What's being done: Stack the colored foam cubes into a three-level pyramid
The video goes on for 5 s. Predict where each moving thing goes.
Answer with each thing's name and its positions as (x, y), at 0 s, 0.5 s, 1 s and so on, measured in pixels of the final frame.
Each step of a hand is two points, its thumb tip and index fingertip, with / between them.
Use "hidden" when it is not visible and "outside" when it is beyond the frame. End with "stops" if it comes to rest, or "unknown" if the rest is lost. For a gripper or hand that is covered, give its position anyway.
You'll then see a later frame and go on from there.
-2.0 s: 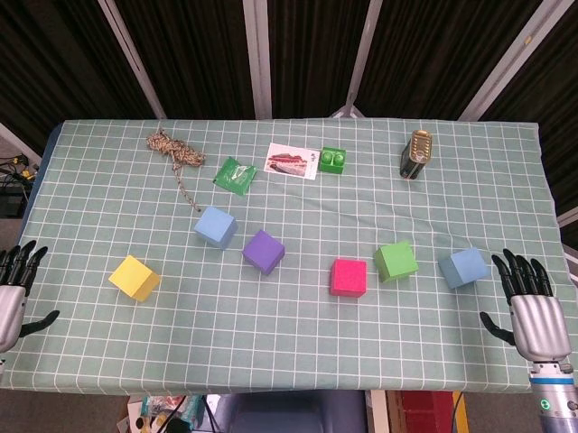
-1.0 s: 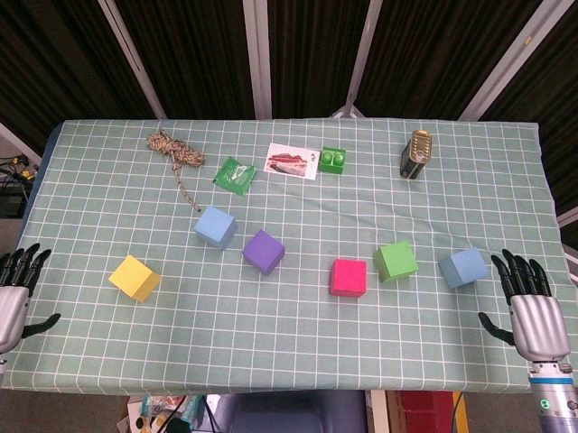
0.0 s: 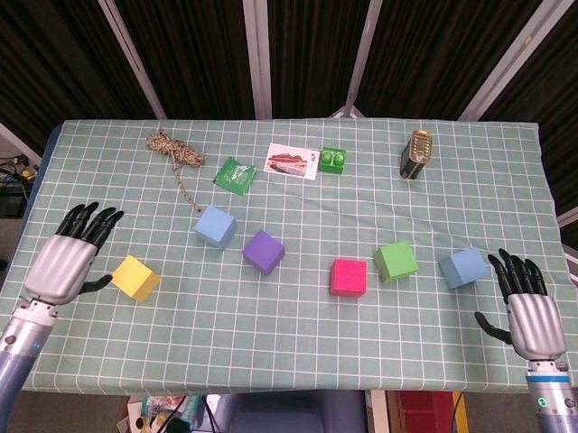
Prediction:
purple foam cube: (264, 252) (264, 252) (264, 252) (264, 252) (264, 252) (268, 255) (269, 262) (278, 269) (288, 269) (301, 272) (305, 273)
left robot hand: (111, 277)/(123, 212) (168, 260)/(197, 203) (212, 262)/(249, 214) (238, 268)/(276, 225) (256, 269)/(290, 229) (263, 269)/(288, 224) (267, 277)/(284, 227) (277, 285)/(294, 235) (288, 286)/(304, 235) (300, 289)/(316, 238) (304, 289)/(320, 239)

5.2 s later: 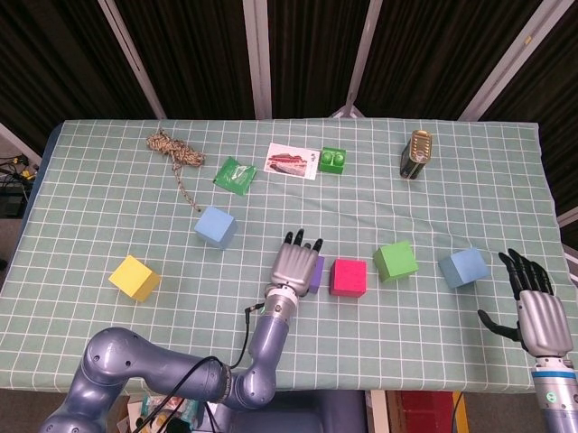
left robot hand: (306, 290)/(322, 240) (310, 292)/(324, 241) (313, 292)/(326, 241) (315, 291)/(327, 240) (316, 293)/(327, 241) (318, 294)/(328, 242) (319, 299)/(332, 244) (318, 300)/(331, 243) (310, 299)/(323, 241) (317, 296)/(329, 239) (322, 295)/(333, 240)

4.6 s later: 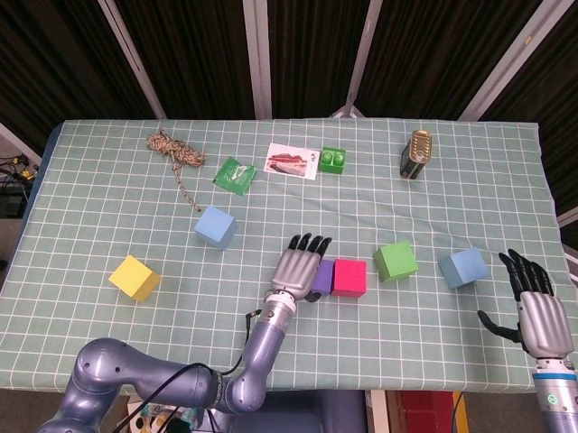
left robot hand: (320, 295)/(331, 238) (322, 294)/(333, 240) (324, 294)/(336, 241) (325, 294)/(336, 241) (321, 291)/(332, 238) (296, 286)/(307, 230) (279, 278)/(290, 222) (281, 271)/(292, 217) (288, 274)/(299, 223) (294, 279)/(305, 227) (297, 281)/(308, 230)

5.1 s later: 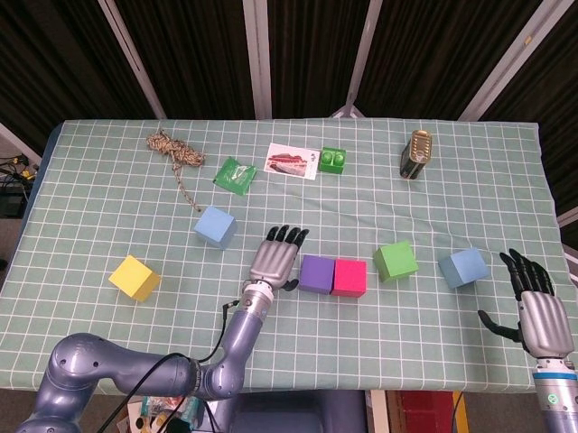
light blue foam cube: (216, 227) (216, 227) (216, 227) (216, 227) (216, 227) (216, 227) (216, 227) (217, 228) (224, 232) (245, 248) (264, 260)
left robot hand: (298, 281)/(308, 230) (300, 282)/(310, 231) (299, 282)/(308, 231) (274, 267)/(284, 208) (222, 246)/(243, 189) (202, 248)/(226, 195) (205, 247)/(228, 198) (210, 244)/(230, 198) (217, 243)/(233, 201) (238, 260)/(253, 216) (258, 273)/(272, 227)

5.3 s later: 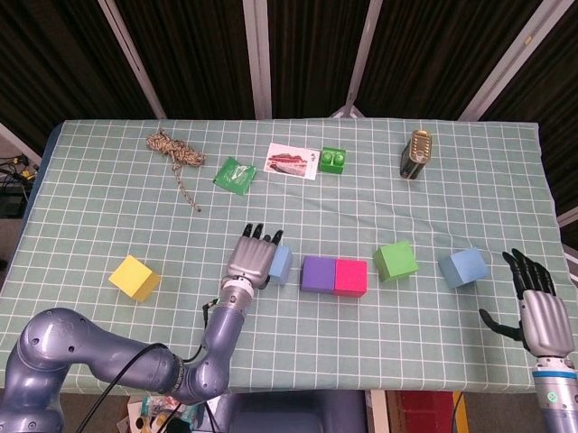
light blue foam cube: (274, 264) (275, 267) (276, 269) (277, 270) (280, 270) (281, 272) (281, 273) (281, 272) (281, 272) (283, 274) (287, 275)
left robot hand: (268, 278)/(282, 231) (271, 280)/(283, 233) (272, 282)/(283, 235) (274, 283)/(284, 235) (278, 283)/(287, 235) (280, 288)/(290, 237) (277, 293)/(290, 237) (265, 287)/(280, 237) (249, 288)/(268, 246) (246, 300)/(267, 261) (250, 305)/(270, 266)

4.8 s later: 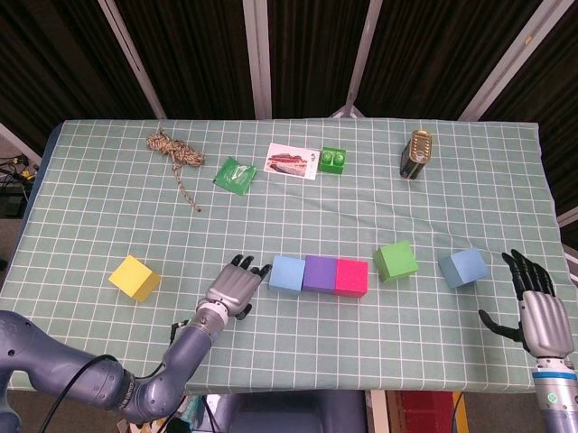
left robot hand: (250, 306)/(270, 266) (251, 304)/(273, 264) (253, 303)/(276, 257) (250, 302)/(275, 244) (256, 294)/(275, 238) (279, 298)/(297, 244) (283, 292)/(299, 243) (285, 288)/(300, 241) (285, 286)/(299, 239) (284, 288)/(299, 239) (284, 291)/(300, 241)

